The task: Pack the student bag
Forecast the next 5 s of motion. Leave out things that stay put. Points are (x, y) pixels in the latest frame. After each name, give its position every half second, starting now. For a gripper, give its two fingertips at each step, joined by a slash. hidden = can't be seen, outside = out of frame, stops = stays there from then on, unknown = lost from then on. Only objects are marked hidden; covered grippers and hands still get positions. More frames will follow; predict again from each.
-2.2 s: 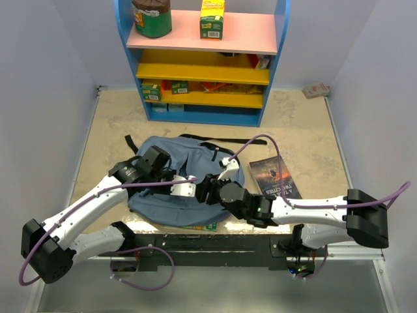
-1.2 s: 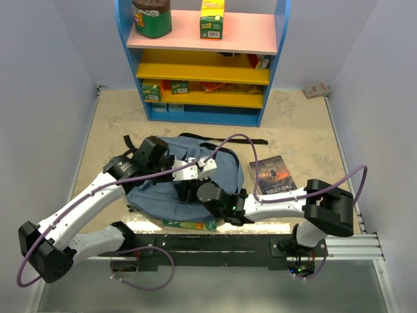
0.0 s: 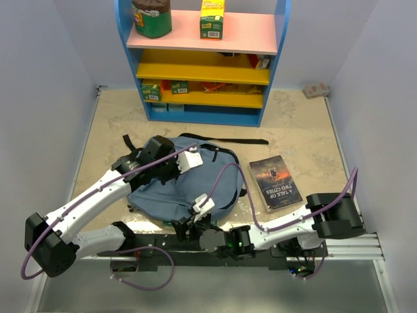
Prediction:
blue-grey backpack: (185, 179) (185, 179) (184, 179) (184, 180) (182, 187) (182, 189) (182, 189) (182, 188) (183, 187) (185, 163) (184, 170)
robot's left gripper: (175, 171)/(175, 171) (176, 171)/(176, 171) (175, 173)/(175, 173) (178, 171)/(178, 171) (182, 156)/(182, 156) (180, 144)/(180, 144) (151, 110)/(171, 126) (119, 155)/(138, 168) (138, 175)/(140, 177) (160, 123)/(160, 123) (177, 127)/(181, 131)
robot's right gripper: (171, 220)/(187, 209) (173, 202)/(189, 195) (177, 196)/(181, 194) (179, 197)/(180, 197) (181, 205)/(181, 205) (183, 207)/(183, 207) (201, 154)/(217, 151) (215, 156)/(234, 150) (229, 157)/(230, 157) (233, 151)/(233, 151) (201, 209)/(213, 204)

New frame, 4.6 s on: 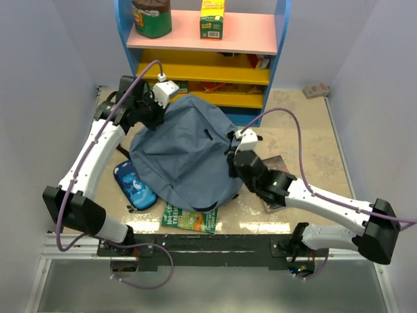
blue-grey backpack: (186, 154) (183, 177) (186, 175) (189, 175) (193, 172) (196, 155) (194, 151) (187, 155) (187, 156) (186, 165) (186, 166)
robot's left gripper: (163, 121)/(163, 121) (175, 123)/(185, 133) (180, 132)/(192, 150) (189, 155)/(198, 173) (196, 162)/(196, 162) (196, 144)/(196, 144) (190, 141)/(190, 141) (183, 137)/(183, 137) (184, 140)/(184, 140) (186, 151)/(186, 151) (185, 151)/(185, 151)
robot's right gripper: (228, 160)/(228, 160) (203, 208)/(217, 202) (208, 185)/(222, 178) (212, 193)/(224, 187) (216, 212)/(219, 211) (206, 219)/(220, 212) (219, 162)/(236, 155) (209, 202)/(218, 188) (210, 182)/(221, 173) (213, 169)/(226, 160) (212, 175)/(224, 165)

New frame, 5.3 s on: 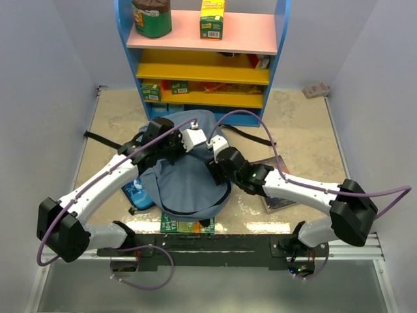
robot's right gripper: (213, 173)/(224, 165) (214, 176)/(220, 173) (221, 169)/(221, 169) (215, 177)/(228, 167) (216, 178)/(223, 171) (217, 177)/(217, 176) (214, 177)/(222, 170) (210, 177)/(217, 171) (211, 174)/(213, 172) (214, 172)/(214, 172) (205, 193)/(205, 193)

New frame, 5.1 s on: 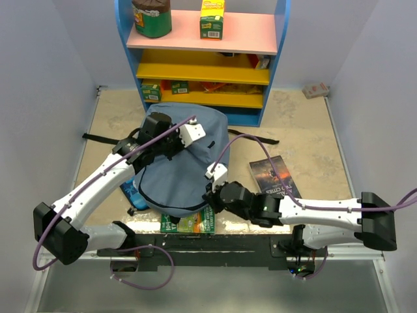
robot's left gripper: (182, 144)/(182, 144) (183, 142)/(183, 142) (175, 133)/(189, 154) (173, 165)/(178, 192) (189, 177)/(191, 201) (198, 186)/(198, 204) (201, 193)/(201, 195) (200, 194)/(200, 194) (200, 193)/(200, 193) (200, 192)/(200, 192) (198, 190)/(198, 190)
robot's right gripper: (203, 196)/(203, 196) (188, 204)/(188, 204) (191, 196)/(191, 196) (197, 188)/(197, 188) (195, 189)/(195, 189) (194, 188)/(194, 188) (195, 188)/(195, 188) (197, 186)/(216, 182) (210, 179)/(226, 181) (208, 185)/(209, 185) (226, 167)/(227, 167)

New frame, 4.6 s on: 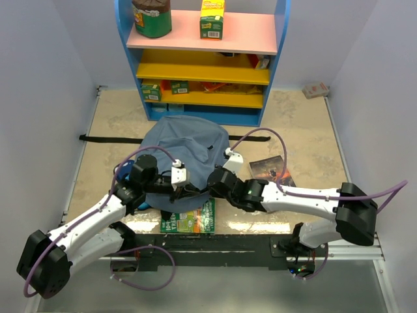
blue-grey backpack: (184, 162) (190, 161) (200, 162) (199, 163) (198, 164) (198, 164) (198, 164) (199, 165) stops
robot's left gripper: (200, 192)/(200, 192) (196, 191)/(196, 191) (191, 190)/(191, 190) (188, 189)/(188, 189) (190, 187)/(190, 187) (191, 188)/(191, 188) (188, 187)/(188, 187) (180, 190)/(180, 190) (160, 173)/(160, 173) (189, 158)/(192, 180) (210, 169)/(211, 192)
robot's right gripper: (209, 184)/(210, 184) (232, 164)/(232, 164) (245, 148)/(246, 148) (244, 138)/(259, 143) (210, 175)/(228, 178) (206, 187)/(217, 189) (218, 184)/(218, 184) (218, 185)/(218, 185) (235, 189)/(235, 189) (230, 190)/(230, 190) (227, 189)/(228, 189)

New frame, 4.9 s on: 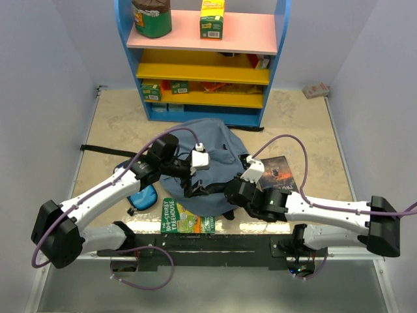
blue-grey backpack: (202, 166) (202, 166) (202, 166) (202, 166) (199, 162) (196, 161) (190, 162) stops
robot's left gripper: (208, 169)/(209, 193) (214, 177)/(215, 195) (213, 167)/(217, 186) (215, 184)/(215, 185) (191, 125)/(191, 125) (177, 122)/(178, 122) (173, 130)/(173, 130) (175, 135)/(175, 135) stops
robot's right gripper: (228, 189)/(228, 189) (226, 188)/(226, 188) (225, 191)/(225, 191) (225, 190)/(225, 190) (221, 192)/(221, 192) (212, 205)/(220, 205) (242, 173)/(267, 178) (251, 170)/(272, 170) (255, 169)/(270, 168) (260, 166)/(264, 166) (249, 143)/(249, 143)

